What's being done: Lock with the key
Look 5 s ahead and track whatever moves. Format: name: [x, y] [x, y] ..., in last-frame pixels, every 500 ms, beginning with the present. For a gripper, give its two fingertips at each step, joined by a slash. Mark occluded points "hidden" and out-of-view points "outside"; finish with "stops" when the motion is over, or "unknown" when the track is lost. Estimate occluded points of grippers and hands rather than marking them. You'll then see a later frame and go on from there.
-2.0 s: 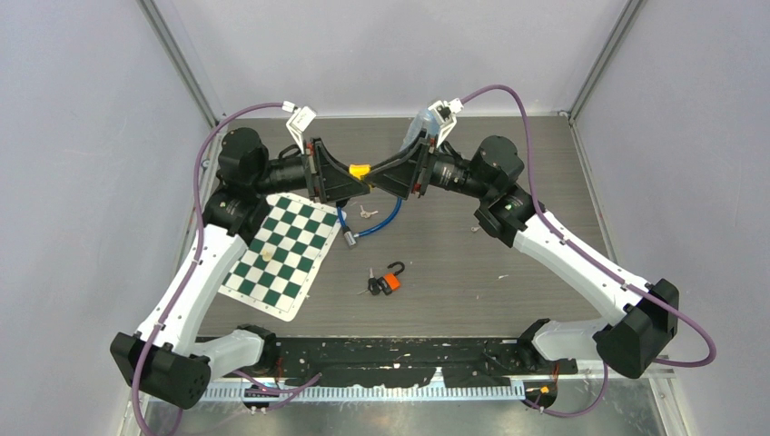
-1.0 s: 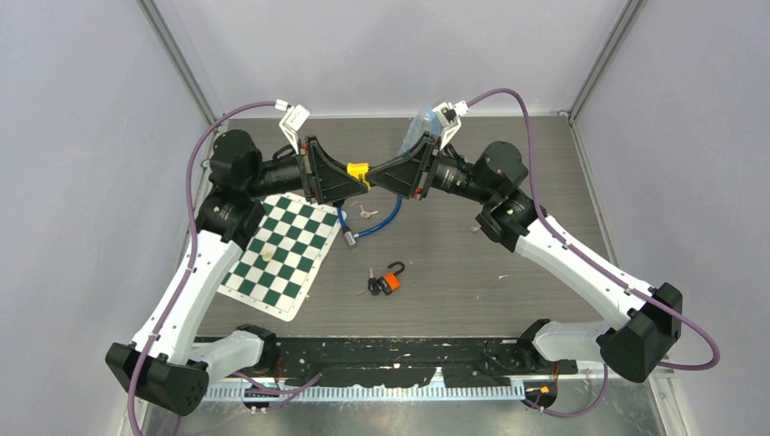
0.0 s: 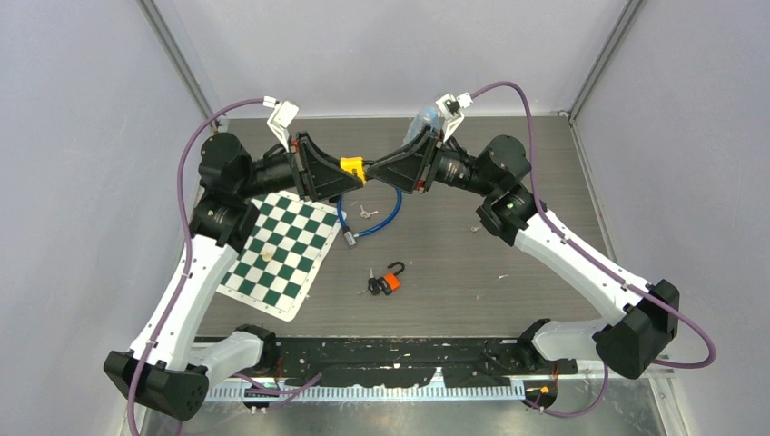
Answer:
yellow padlock: [356, 167] [357, 167] [364, 170] [373, 174] stops
robot's left gripper: [361, 176]/[362, 180] [362, 174]/[364, 179] [358, 166]/[359, 177] [353, 162]/[352, 178] [357, 174]/[355, 183] [357, 176]/[357, 177] [358, 180]/[358, 181] [355, 165]/[355, 190] [362, 176]/[362, 180] [361, 179]/[361, 180] [356, 180]/[356, 181]
robot's right gripper: [368, 170]/[370, 165] [367, 164]/[368, 163] [380, 161]/[381, 160] [386, 166]/[386, 165] [386, 168]/[386, 166] [387, 168]/[388, 166] [396, 158]/[397, 157] [391, 166]/[391, 164] stops

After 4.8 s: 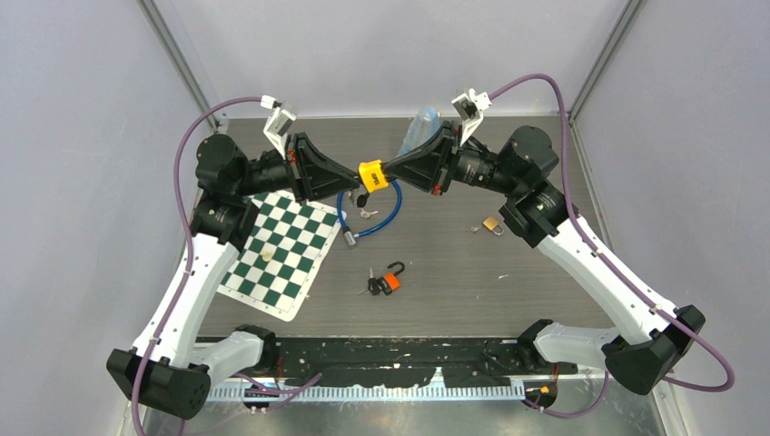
yellow padlock: [377, 175] [379, 173] [376, 176] [375, 176] [382, 169] [419, 161] [445, 189] [443, 208] [435, 215] [433, 218] hidden
yellow padlock's keys: [360, 195] [362, 194] [361, 197] [362, 198] [368, 190] [404, 180] [432, 204] [431, 221] [420, 225] [415, 224] hidden
robot's left gripper: [359, 181]/[360, 181] [353, 180]/[353, 181] [353, 174]/[354, 190] [362, 190]/[362, 192] [349, 185]/[349, 187] [369, 188]/[370, 189] [420, 208]/[421, 208] [421, 216]/[424, 215] [399, 223]/[415, 218] [359, 219]/[381, 218] [299, 215]/[337, 215]
robot's right gripper: [386, 164]/[387, 163] [388, 164]/[389, 162] [386, 166]/[386, 165] [382, 167]/[383, 166] [391, 158]/[391, 157] [416, 148]/[417, 147] [467, 197]/[469, 198] [449, 210]/[450, 211] [439, 210]/[444, 213] [434, 220]/[459, 223] [406, 258]/[433, 257]

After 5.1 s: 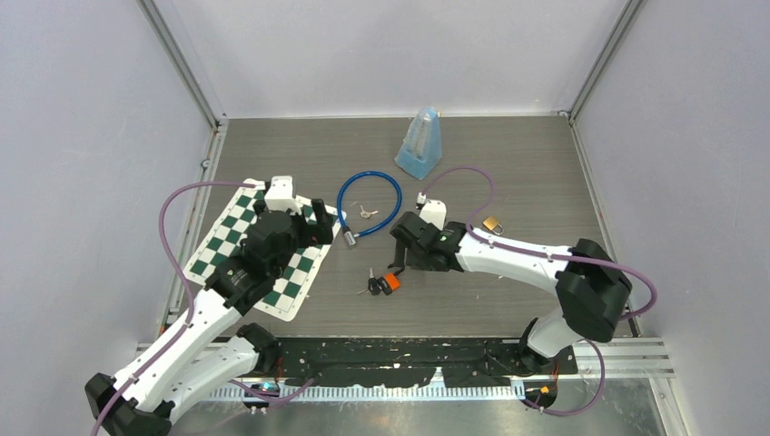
orange padlock: [392, 278] [392, 278] [392, 280] [391, 281] [388, 243] [390, 186] [393, 160] [393, 157] [390, 158] [390, 163] [384, 169]
orange padlock's black keys: [373, 284] [373, 284] [373, 284] [373, 289] [377, 268] [383, 224] hidden [383, 193] [384, 197] [373, 204] [358, 205]
robot's left gripper: [293, 216]/[331, 215] [280, 236]/[318, 235] [275, 242]/[313, 241] [274, 243]/[312, 242] [299, 239]/[332, 242] [354, 199]/[379, 213] [385, 175]/[400, 192] [388, 166]/[396, 174] [394, 164]/[401, 170] [398, 169]/[403, 172] [385, 175]/[390, 179]
robot's right gripper: [402, 259]/[429, 262] [391, 269]/[408, 277] [381, 278]/[405, 291] [388, 280]/[398, 287] [384, 242]/[398, 251] [383, 188]/[398, 193] [388, 164]/[403, 168] [391, 158]/[404, 167] [388, 159]/[400, 167] [388, 162]/[399, 170] [427, 149]/[445, 168]

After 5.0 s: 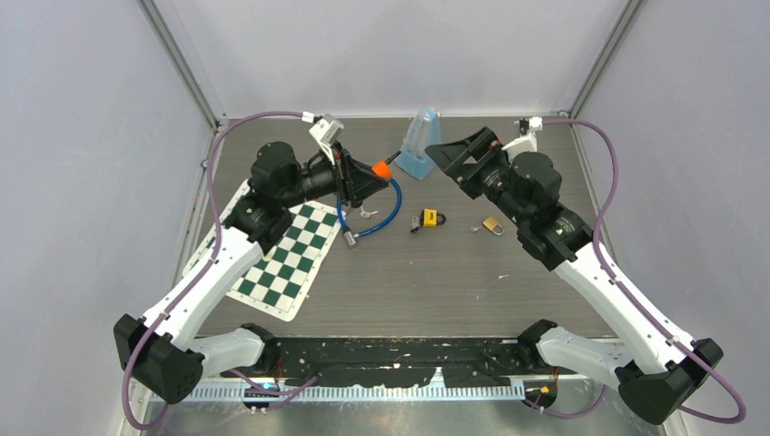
orange padlock: [384, 169] [382, 189] [378, 194] [376, 198] [373, 201] [369, 199] [368, 195] [369, 189] [371, 179] [372, 170] [373, 166]
orange padlock's black keys: [357, 205] [359, 213] [352, 212] [348, 215] [344, 221] [344, 222] [343, 217] [343, 212] [342, 205] [342, 199] [347, 194]
robot's left gripper: [384, 177]/[388, 181] [375, 199]/[377, 206] [376, 201]/[376, 207] [376, 204]/[376, 210] [376, 208]/[373, 213] [372, 204]/[370, 210] [372, 202]/[369, 209] [378, 186]/[378, 192] [376, 187]/[377, 191] [374, 176]/[375, 179] [372, 172]/[373, 176]
robot's right gripper: [427, 150]/[445, 166] [398, 184]/[406, 172] [393, 194]/[394, 186] [394, 193]/[394, 190] [384, 197]/[384, 195] [374, 193]/[374, 191] [369, 195]/[370, 193] [376, 192]/[382, 177] [381, 190]/[388, 174] [375, 168]/[376, 166] [379, 162]/[380, 161]

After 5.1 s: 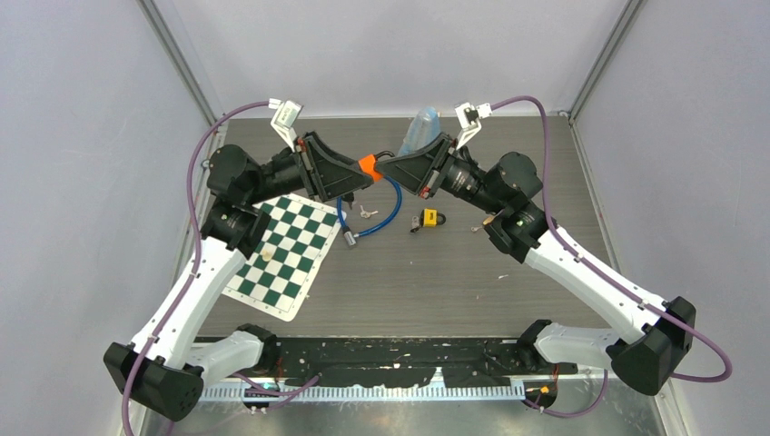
orange padlock: [373, 166] [380, 165] [386, 168] [390, 169] [400, 155] [381, 166] [379, 166] [390, 157] [410, 143] [417, 171] [414, 265]
orange padlock's black keys: [348, 194] [355, 192] [361, 193] [364, 191] [369, 178] [357, 191] [355, 190] [355, 196] [350, 205] [362, 232] [372, 270]
robot's left gripper: [372, 172]/[373, 177] [369, 170]/[371, 178] [363, 175]/[364, 176] [359, 181]/[359, 182] [353, 181]/[354, 190] [357, 166]/[358, 175] [363, 178]/[363, 180] [361, 181]/[361, 182] [355, 193]/[355, 194] [368, 215]/[368, 216] [377, 259]/[377, 259]
robot's right gripper: [378, 163]/[379, 161] [384, 163]/[386, 161] [393, 162]/[395, 160] [394, 166]/[396, 164] [409, 150]/[411, 148] [389, 162]/[391, 159] [382, 162]/[384, 160] [384, 162]/[386, 160] [414, 142]/[417, 139] [423, 161]/[426, 161] [419, 251]/[422, 250]

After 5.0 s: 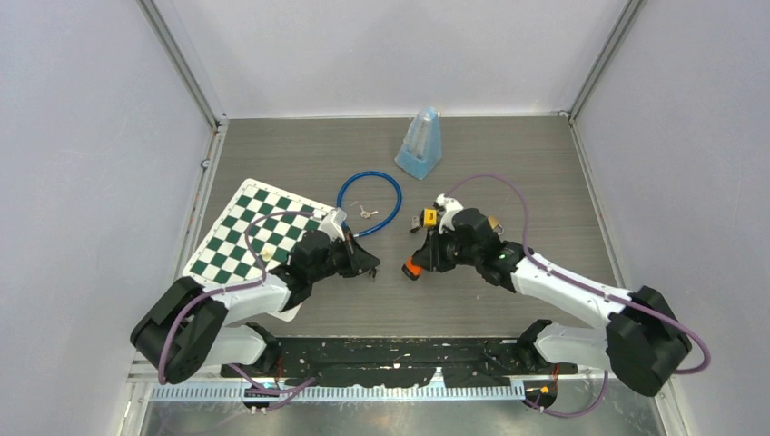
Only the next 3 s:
orange padlock: [415, 265] [392, 274] stops
robot's left gripper: [378, 259]/[379, 259] [371, 265]/[379, 263] [344, 253]/[367, 247] [286, 251]/[317, 238] [215, 268]/[248, 260] [208, 276]/[242, 269] [208, 277]/[242, 271]
robot's right gripper: [415, 261]/[419, 260] [393, 272]/[396, 270] [389, 272]/[412, 264] [433, 228]/[466, 225] [562, 205]/[601, 221] [626, 221]/[665, 244] [625, 225]/[664, 247]

